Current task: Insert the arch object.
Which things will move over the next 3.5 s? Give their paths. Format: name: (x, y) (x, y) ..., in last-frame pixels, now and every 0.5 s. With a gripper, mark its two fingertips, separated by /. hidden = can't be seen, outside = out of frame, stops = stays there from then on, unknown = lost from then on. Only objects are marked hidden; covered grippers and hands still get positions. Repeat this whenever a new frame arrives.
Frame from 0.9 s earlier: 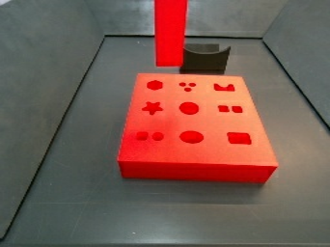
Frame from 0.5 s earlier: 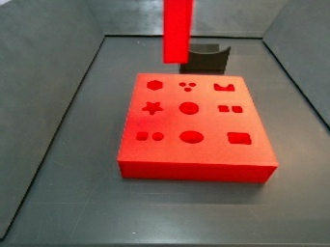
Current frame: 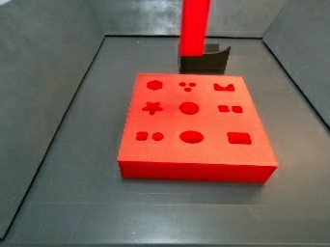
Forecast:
red arch peg: (194, 26) (209, 33) (222, 41) (233, 44) (240, 43) (238, 46) (231, 53) (227, 62)
gripper: outside outside (237, 16)/(214, 17) (252, 20)/(229, 21) (258, 21)/(235, 22) (253, 25)/(230, 25) (244, 30)/(222, 30) (240, 47)/(219, 47)

